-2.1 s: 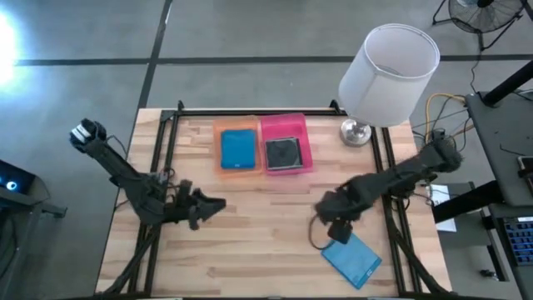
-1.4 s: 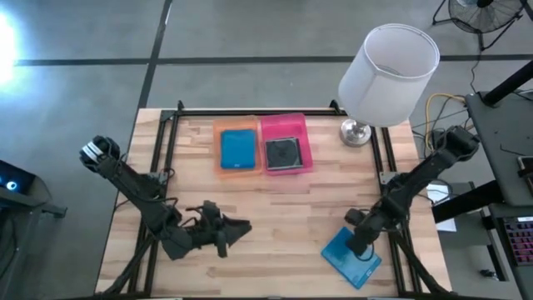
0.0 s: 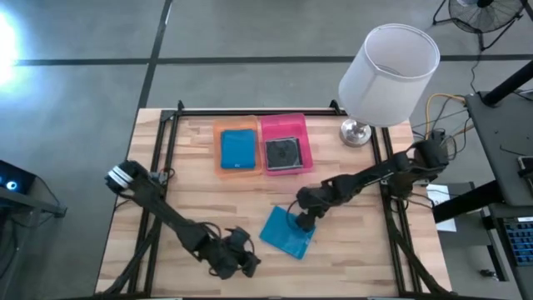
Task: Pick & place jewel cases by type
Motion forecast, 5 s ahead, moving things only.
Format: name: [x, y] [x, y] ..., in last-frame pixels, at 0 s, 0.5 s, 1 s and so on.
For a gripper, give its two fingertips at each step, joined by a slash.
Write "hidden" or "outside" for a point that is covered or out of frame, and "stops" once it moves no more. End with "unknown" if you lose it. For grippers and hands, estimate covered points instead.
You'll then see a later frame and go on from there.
blue disc case: [287, 232] [281, 239] [277, 239] [263, 220] [242, 187] [239, 150] [238, 145] [240, 151] stops
robot's left gripper: [257, 259]/[260, 262] [267, 259]/[271, 261] [266, 252]/[270, 254] [262, 242]/[266, 245] [227, 224]/[229, 226] [200, 182]/[202, 186] [184, 156]/[185, 160] [182, 154]/[183, 157] [188, 169]/[189, 173] [206, 183]/[206, 184] [213, 160]/[213, 161]
robot's right gripper: [300, 224]/[307, 217] [297, 239]/[301, 232] [279, 249]/[283, 242] [273, 243]/[275, 240] [245, 192]/[246, 192] [231, 154]/[232, 155] [233, 149]/[234, 149] [245, 149]/[255, 148] [238, 149]/[246, 142] [245, 188]/[249, 182] [317, 156]/[320, 154]

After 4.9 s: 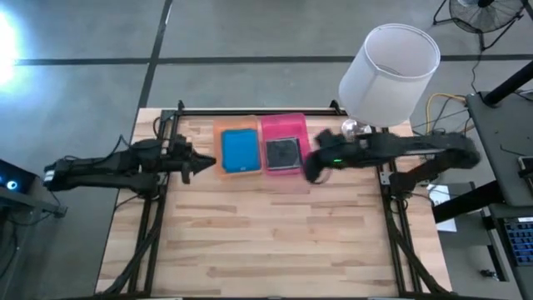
robot's left gripper: [216, 160]/[216, 161] [210, 157]/[209, 159] [210, 170]/[209, 171] [211, 172]/[211, 174] [211, 173]/[210, 175] [205, 171]/[205, 172] [207, 172]/[207, 173] [210, 172]/[210, 173] stops
robot's right gripper: [303, 158]/[306, 156] [334, 149]/[334, 145] [348, 164]/[347, 160] [346, 169]/[345, 165] [344, 169]/[343, 166] [346, 168]/[345, 165] [346, 169]/[344, 165] [344, 169]/[343, 166] [337, 180]/[337, 177] [337, 181]/[337, 178] [339, 187]/[338, 183]

